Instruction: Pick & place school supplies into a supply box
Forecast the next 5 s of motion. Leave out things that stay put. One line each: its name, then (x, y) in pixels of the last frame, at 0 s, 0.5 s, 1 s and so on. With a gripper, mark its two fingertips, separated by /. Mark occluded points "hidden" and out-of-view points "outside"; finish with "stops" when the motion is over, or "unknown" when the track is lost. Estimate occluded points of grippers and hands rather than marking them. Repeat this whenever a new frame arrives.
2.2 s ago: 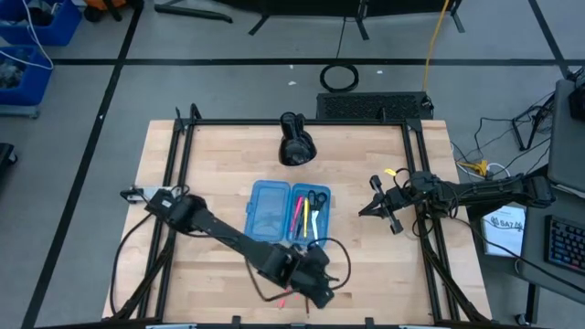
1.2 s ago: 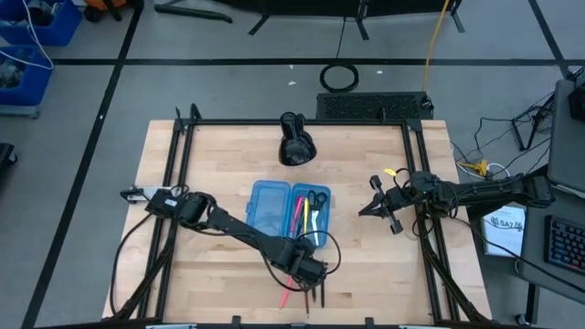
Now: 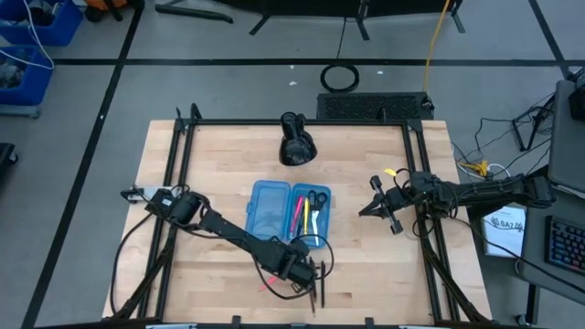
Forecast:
pink pen: (276, 278) (279, 276) (294, 263) (304, 237) (301, 223) (298, 219) (297, 219) (294, 219) (293, 218) stops
robot's left gripper: (288, 266)/(289, 267) (293, 262)/(293, 263) (307, 260)/(308, 260) (319, 212)/(319, 212) (309, 204)/(309, 204) (306, 198)/(306, 198) (303, 197)/(304, 197) (295, 202)/(296, 202) (297, 202)/(301, 203) (303, 197)/(310, 200) (283, 203)/(286, 210)

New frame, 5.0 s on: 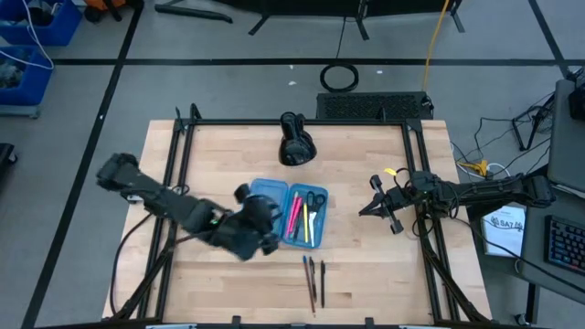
robot's left gripper: (283, 203)/(286, 210) (273, 242)/(273, 242) (254, 222)/(254, 223) (252, 215)/(252, 216) (254, 197)/(254, 199) (254, 192)/(254, 192) (254, 196)/(255, 198) stops
robot's right gripper: (359, 213)/(359, 213) (359, 213)/(359, 213) (356, 197)/(356, 197) (355, 198)/(355, 198) (348, 207)/(348, 207) (316, 257)/(316, 257) (313, 272)/(313, 272) (321, 275)/(330, 274) (316, 269)/(325, 267) (321, 275)/(328, 273) (332, 272)/(336, 271)

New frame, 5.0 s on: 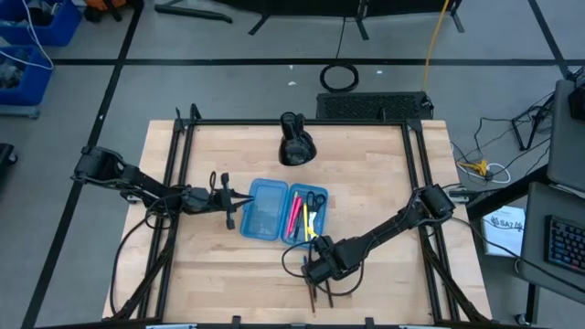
black pen: (327, 285) (331, 285) (327, 285) (320, 284) (318, 283) (318, 283) (343, 285) (351, 284) (351, 284) (348, 281) (344, 276)
robot's right gripper: (332, 272)/(336, 271) (329, 273)/(331, 272) (317, 267)/(317, 267) (312, 268)/(313, 268) (311, 271)/(317, 267) (313, 269)/(319, 267) (342, 270)/(347, 267) (348, 269)/(351, 267) (347, 268)/(349, 267) (336, 262)/(337, 262) (334, 263)/(335, 263)

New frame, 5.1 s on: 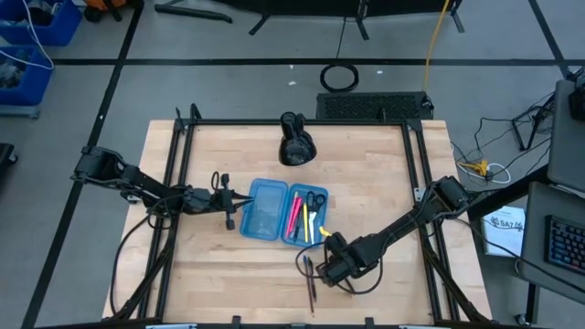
robot's right gripper: (334, 264)/(334, 263) (329, 262)/(329, 262) (322, 265)/(325, 263) (327, 264)/(333, 260) (330, 268)/(335, 264) (325, 263)/(332, 256) (332, 273)/(339, 267) (344, 266)/(346, 264) (338, 263)/(339, 262) (333, 258)/(334, 257) (330, 259)/(330, 259)

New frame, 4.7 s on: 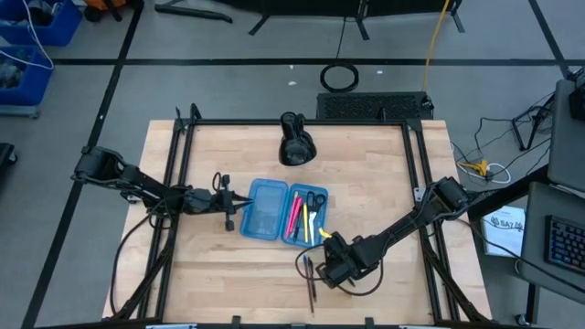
black pen: (342, 270) hidden hidden (305, 223) (309, 221) (311, 220) (311, 220) (312, 217) (314, 213) stops
robot's left gripper: (253, 200)/(253, 202) (253, 200)/(253, 202) (253, 200)/(253, 202) (253, 203)/(253, 205) (253, 203)/(253, 205) (253, 203)/(253, 205) (253, 202)/(254, 204) (253, 202)/(253, 204) (253, 203)/(253, 205) (254, 201)/(254, 203) (259, 218)/(259, 218)
robot's right gripper: (332, 259)/(333, 258) (328, 256)/(328, 255) (309, 225)/(309, 225) (297, 209)/(298, 209) (304, 198)/(305, 198) (308, 196)/(309, 196) (314, 196)/(315, 196) (308, 197)/(314, 198) (303, 196)/(308, 195) (312, 223)/(313, 223) (327, 233)/(327, 233)

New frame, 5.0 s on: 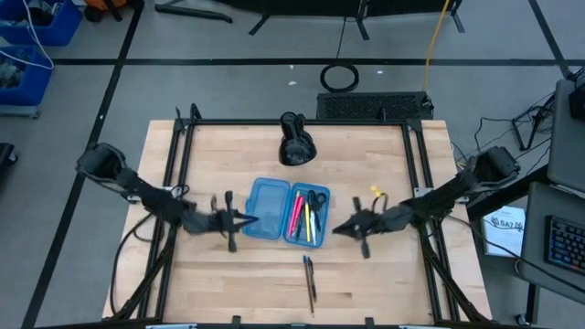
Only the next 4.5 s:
brown pencil with blue eraser: (309, 286) (309, 286) (309, 286) (309, 286) (309, 286) (308, 286) (304, 284) (297, 281) (290, 279) (291, 281)
robot's left gripper: (259, 218)/(259, 218) (273, 230)/(273, 230) (287, 268)/(287, 268) (303, 265)/(306, 267) (302, 256)/(311, 260) (299, 257)/(309, 262) (300, 255)/(310, 260) (299, 258)/(303, 261) (302, 262)/(303, 262) (307, 261)/(308, 262)
robot's right gripper: (327, 233)/(327, 233) (347, 220)/(347, 220) (353, 239)/(353, 239) stops

